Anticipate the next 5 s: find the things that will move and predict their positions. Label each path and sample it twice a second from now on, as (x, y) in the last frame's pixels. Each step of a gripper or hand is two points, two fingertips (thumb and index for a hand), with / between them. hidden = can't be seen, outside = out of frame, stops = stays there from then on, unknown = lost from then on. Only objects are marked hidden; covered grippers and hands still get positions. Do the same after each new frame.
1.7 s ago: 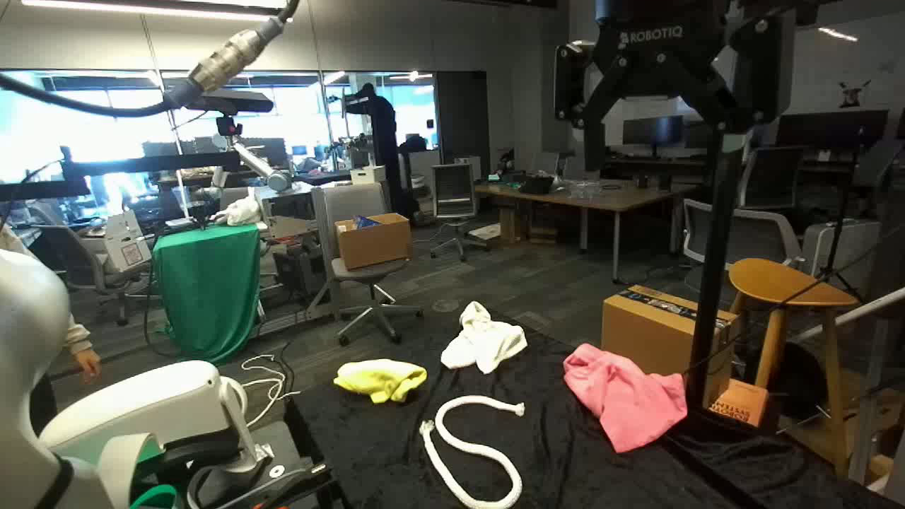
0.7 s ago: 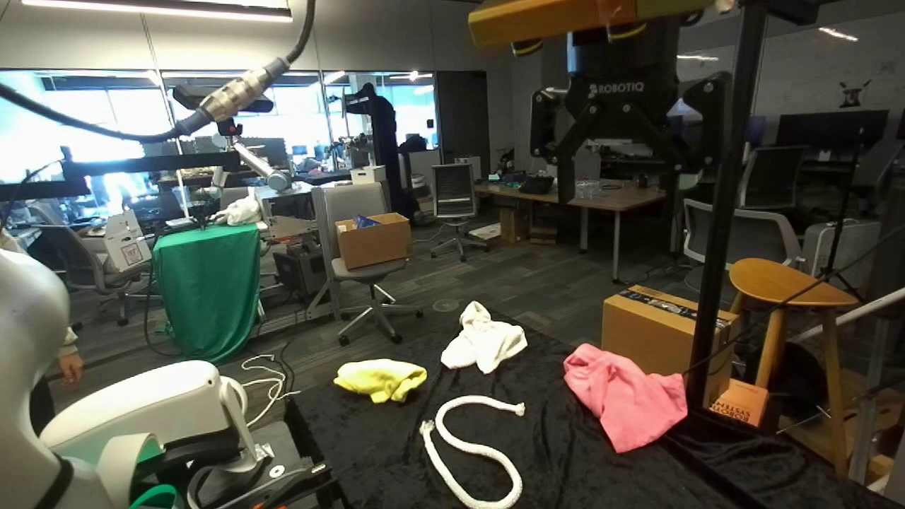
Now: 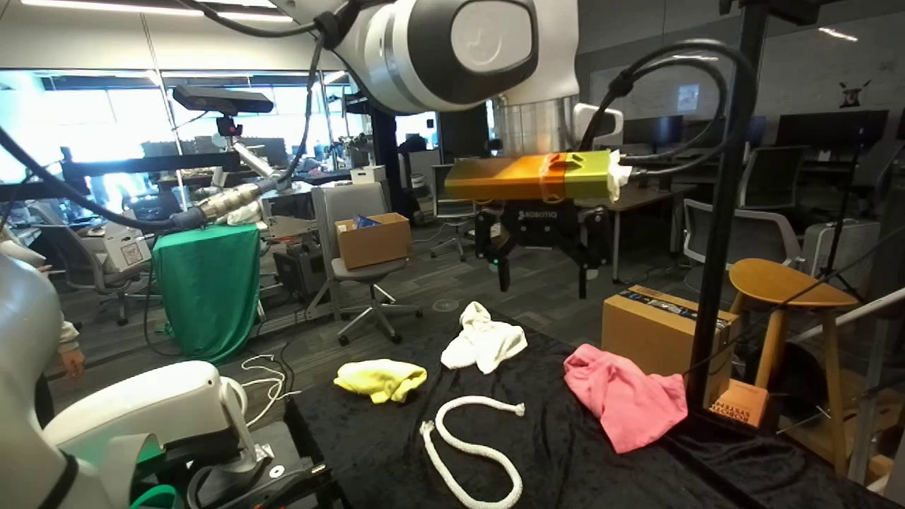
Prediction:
human hand on the left: (82, 368)/(76, 379) (56, 378)/(49, 392) outside outside outside outside outside outside outside outside outside
gripper: (583, 294)/(511, 289) (559, 328)/(493, 328) (558, 367)/(498, 369) (547, 393)/(492, 398) (513, 403)/(463, 408) (503, 414)/(455, 419) (495, 428)/(448, 431) (480, 427)/(434, 430) (469, 425)/(423, 426) (464, 427)/(418, 427) (459, 427)/(414, 427)

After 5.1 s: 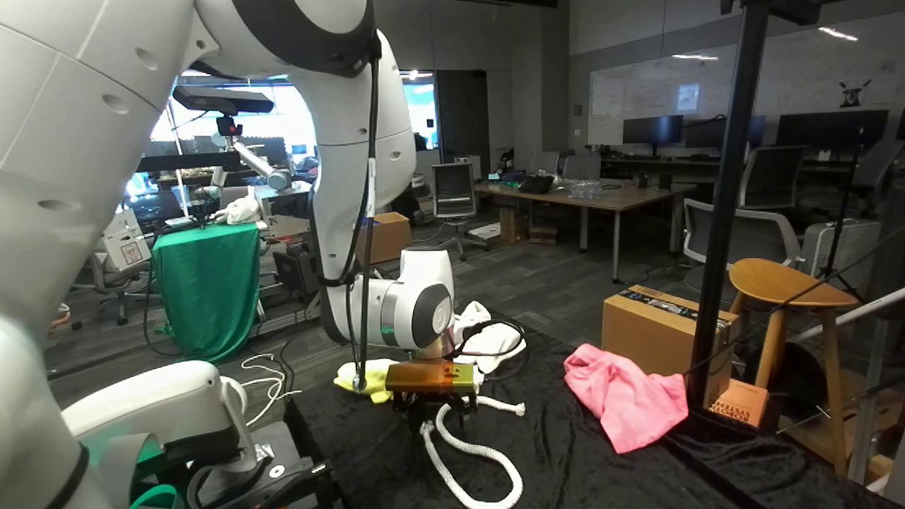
white rope: (472, 450) (472, 450) (472, 450) (472, 450) (474, 450) (474, 450) (476, 445) (477, 440) (482, 431) (529, 377) (568, 329)
human hand on the right: (59, 310)/(69, 318) (60, 311)/(70, 320) (61, 312)/(71, 321) (61, 311)/(71, 319) (59, 308)/(69, 315) outside outside outside outside (59, 251)/(80, 255) (90, 258)/(111, 263)
gripper: (459, 427)/(414, 427) (459, 427)/(414, 426) (457, 430)/(411, 430) (456, 430)/(412, 429) (449, 430)/(426, 430) (442, 429)/(435, 429) (445, 423)/(438, 424) (448, 404)/(440, 405) (447, 401)/(440, 402) (500, 336)/(493, 338) (540, 272)/(533, 274)

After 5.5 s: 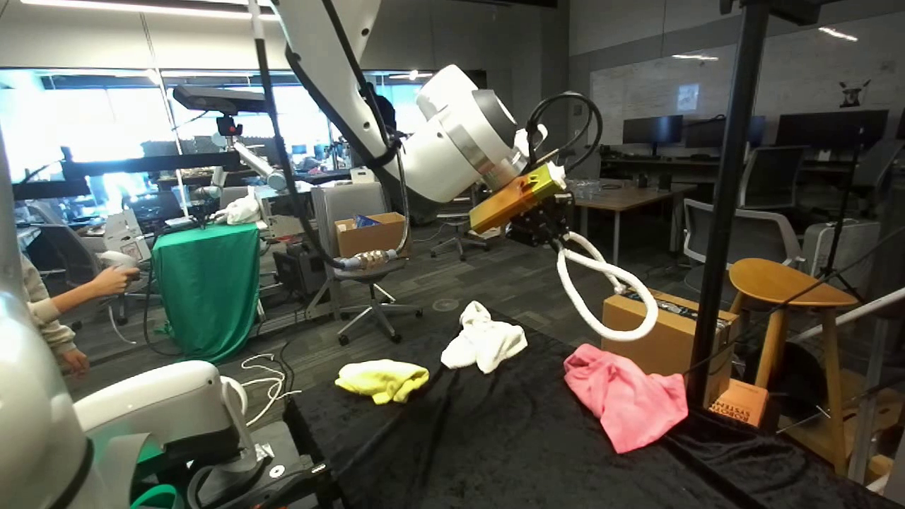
white rope: (604, 284) (617, 295) (629, 305) (619, 337) (609, 369) (601, 394) stops
human hand on the right: (120, 264)/(140, 270) (124, 271)/(148, 276) (127, 277)/(157, 283) (131, 270)/(157, 277) (135, 263)/(158, 271) (140, 259)/(160, 267) (149, 266)/(171, 272) (153, 275)/(175, 279) (157, 283)/(178, 287) (160, 291)/(181, 294) (160, 298)/(181, 300)
gripper: (569, 248)/(563, 252) (591, 258)/(585, 261) (602, 265)/(593, 270) (625, 255)/(590, 271) (597, 256)/(555, 274) (529, 265)/(490, 281) (481, 273)/(446, 289) (473, 290)/(439, 303) (478, 304)/(445, 312) (480, 313)/(448, 318) (478, 313)/(446, 316)

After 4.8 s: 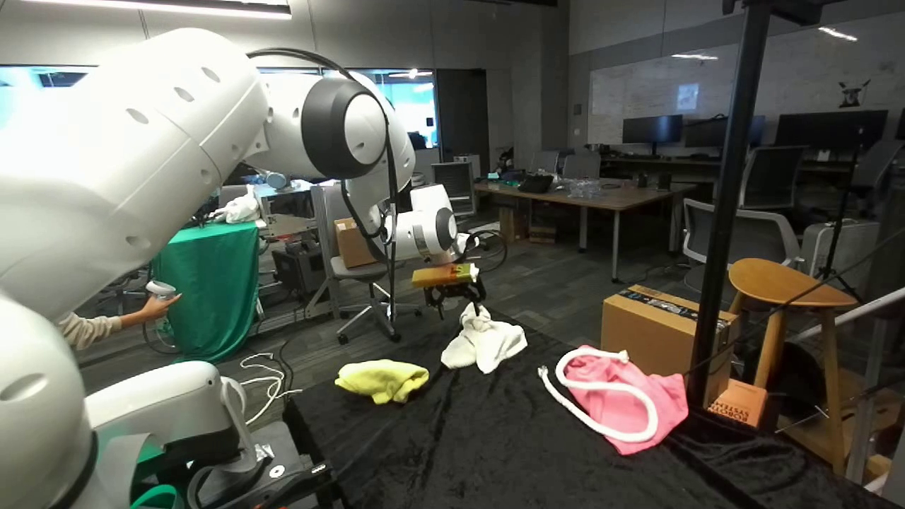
white towel: (484, 339) (484, 339) (484, 341) (486, 343) (484, 339) (482, 316) (510, 296) (568, 305) (588, 339) (599, 396) (598, 394)
human hand on the right: (160, 293)/(181, 296) (160, 306)/(181, 307) (161, 308)/(178, 312) (149, 296)/(165, 300) (134, 275)/(148, 280) (118, 254)/(136, 258) (97, 250)/(122, 255) (85, 262)/(111, 271) (86, 272)/(114, 281) (82, 277)/(117, 287) outside
gripper: (477, 313)/(445, 316) (483, 317)/(452, 319) (494, 328)/(467, 330) (490, 330)/(481, 331) (475, 324)/(472, 324) (472, 287)/(469, 287) (522, 249)/(519, 250) (582, 251)/(578, 252) (601, 271)/(597, 272) (621, 274)/(591, 280) (677, 303)/(618, 309)

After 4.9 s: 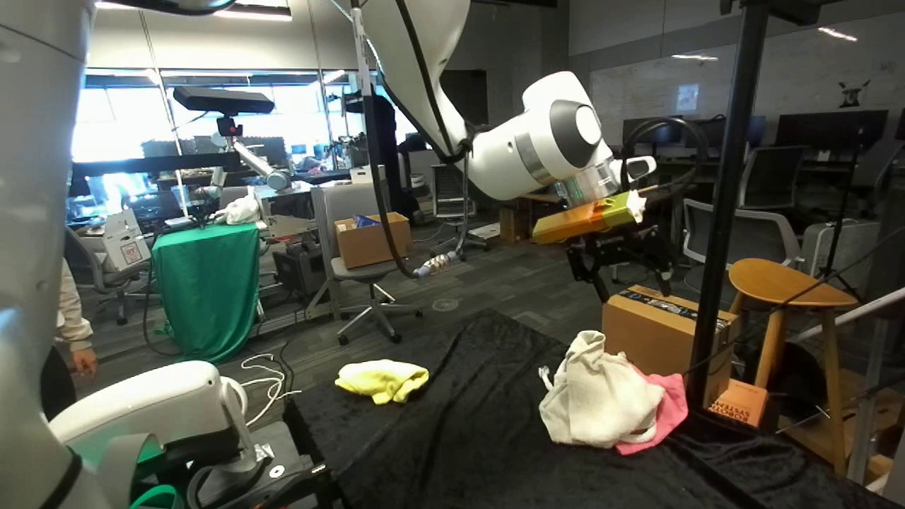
plush carrot: hidden hidden hidden hidden hidden hidden hidden hidden hidden (658, 397) (623, 363)
gripper: (667, 293)/(610, 300) (731, 405)/(659, 389) (711, 475)/(651, 433) outside/(671, 470) outside/(681, 494) outside outside outside (686, 475)/(681, 470) (623, 385)/(618, 383) (590, 356)/(586, 354)

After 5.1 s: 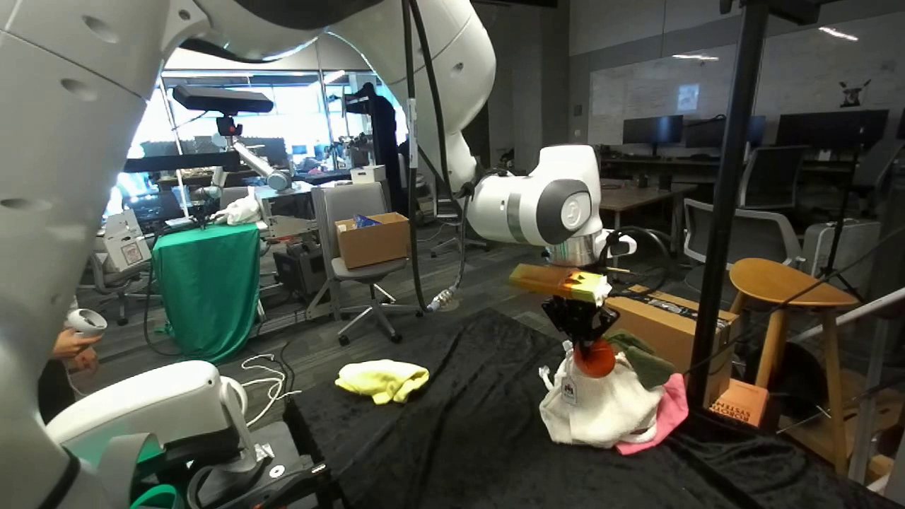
plush carrot: (618, 359) (614, 377) (615, 387) (617, 387) (616, 385) (615, 387) (615, 387) (615, 387) (615, 387) hidden hidden
human hand on the right: (76, 329)/(102, 336) (79, 342)/(104, 351) (77, 346)/(101, 356) (76, 334)/(100, 343) (76, 327)/(102, 336) (76, 324)/(98, 334) outside outside outside outside outside
gripper: (585, 356)/(581, 354) (581, 377)/(577, 376) (583, 395)/(578, 393) (587, 392)/(581, 390) (601, 387)/(570, 375) (611, 379)/(566, 363) (624, 396)/(576, 378) (646, 442)/(588, 418) (624, 489)/(566, 455) outside/(551, 496) outside

